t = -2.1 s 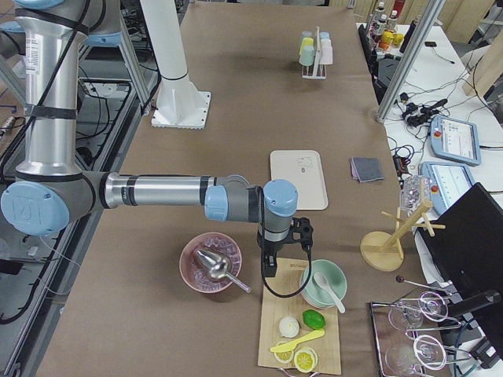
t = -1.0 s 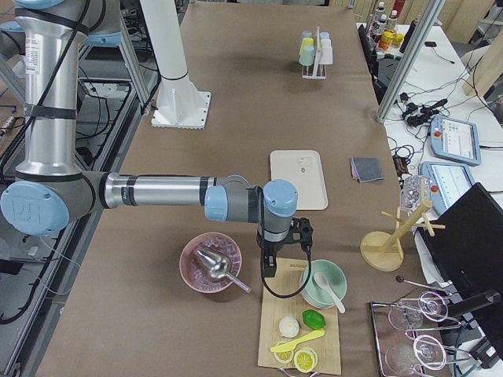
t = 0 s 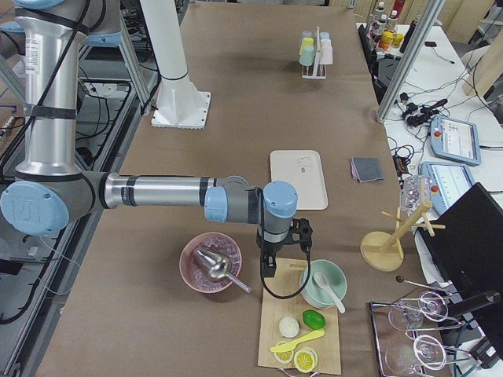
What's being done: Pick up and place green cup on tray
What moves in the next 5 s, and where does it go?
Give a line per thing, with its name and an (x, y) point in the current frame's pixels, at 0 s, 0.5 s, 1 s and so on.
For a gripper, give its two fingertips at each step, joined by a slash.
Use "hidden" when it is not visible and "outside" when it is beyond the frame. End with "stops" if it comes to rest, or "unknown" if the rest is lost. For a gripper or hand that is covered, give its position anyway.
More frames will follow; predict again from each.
robot's left gripper: outside outside outside outside outside outside (293, 5)/(298, 11) (284, 21)/(285, 28) (284, 33)/(276, 41) (289, 41)/(274, 51) (299, 38)/(287, 42)
robot's right gripper: (266, 245)/(267, 272) (267, 242)/(269, 269) (273, 236)/(274, 263) (291, 221)/(293, 247) (301, 210)/(301, 232) (307, 199)/(308, 219) (307, 202)/(308, 218) (306, 206)/(307, 215) (305, 205)/(306, 214) (304, 205)/(305, 213) (304, 208)/(305, 210)

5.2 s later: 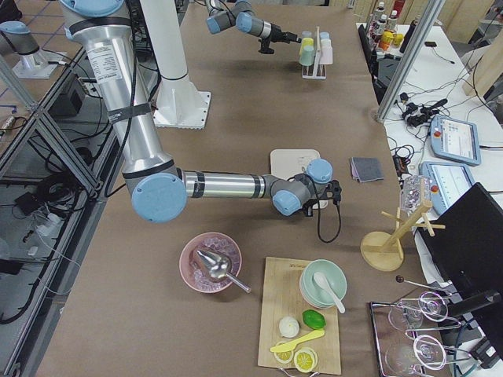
cream rectangular tray: (299, 178) (301, 164) (302, 150) (298, 132) (289, 110) (283, 102) (279, 105) (278, 107) (277, 110) stops
robot's left gripper: (301, 41)/(290, 41) (299, 48)/(290, 45) (294, 56)/(286, 50) (296, 56)/(289, 50) (300, 57)/(292, 50) (307, 55)/(300, 48) (310, 55)/(302, 47) (313, 56)/(305, 47) stops
robot's right gripper: (305, 208)/(305, 209) (306, 204)/(306, 205) (309, 186)/(309, 186) (302, 148)/(302, 149) (291, 123)/(291, 123) (286, 123)/(286, 123) (283, 125)/(283, 126) (283, 128)/(283, 129) (281, 130)/(281, 131) stops

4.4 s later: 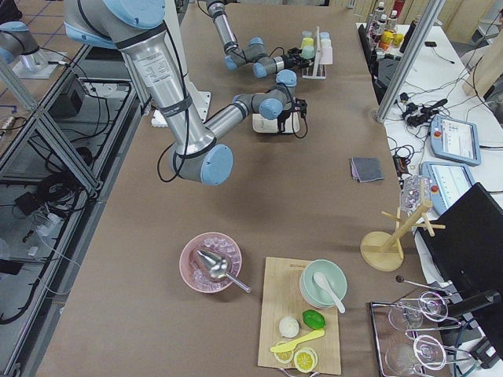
pale green cup: (307, 56) (308, 56) (308, 56) (309, 55) (309, 54) (308, 50) (308, 48) (307, 47) (307, 42) (307, 38) (307, 33)
robot's left gripper: (314, 58)/(306, 49) (314, 58)/(306, 49) (314, 57)/(308, 50) (315, 56)/(309, 50) (315, 55)/(310, 49) (315, 52)/(309, 46) (314, 52)/(308, 46) (312, 50)/(306, 44) (311, 46)/(305, 40) (312, 40)/(307, 34) (314, 32)/(308, 27)
robot's right gripper: (280, 133)/(280, 133) (279, 134)/(279, 134) (279, 132)/(279, 136) (282, 129)/(282, 143) (300, 148)/(302, 164) (309, 187)/(313, 206) (296, 226)/(299, 250) (277, 242)/(278, 269) (268, 240)/(266, 267) stops

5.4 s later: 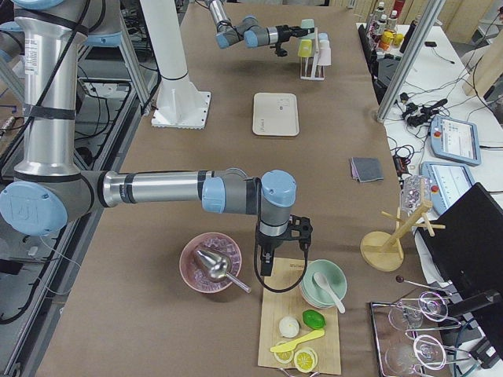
pale green cup: (307, 29) (306, 43) (301, 60) (296, 79) (290, 89) (285, 96) (280, 102) (278, 105) (277, 105) (278, 108) (279, 113)
robot's left gripper: (314, 29)/(309, 27) (314, 40)/(309, 44) (311, 57)/(304, 67) (305, 81)/(295, 91) (297, 94)/(286, 101) (290, 103)/(279, 108) (285, 108)/(274, 112) stops

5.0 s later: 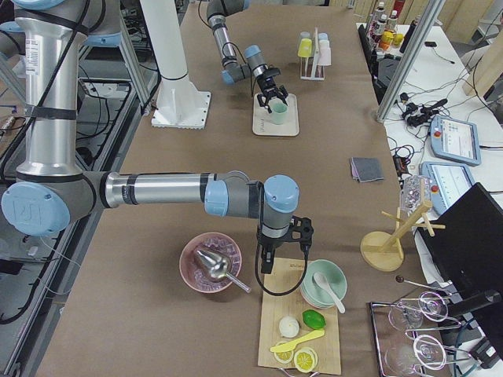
robot's left gripper: (286, 107)/(271, 113) (286, 103)/(270, 109) (292, 94)/(276, 101) (311, 73)/(297, 83) (329, 41)/(322, 58) (354, 5)/(350, 21) outside outside outside outside/(300, 2) outside

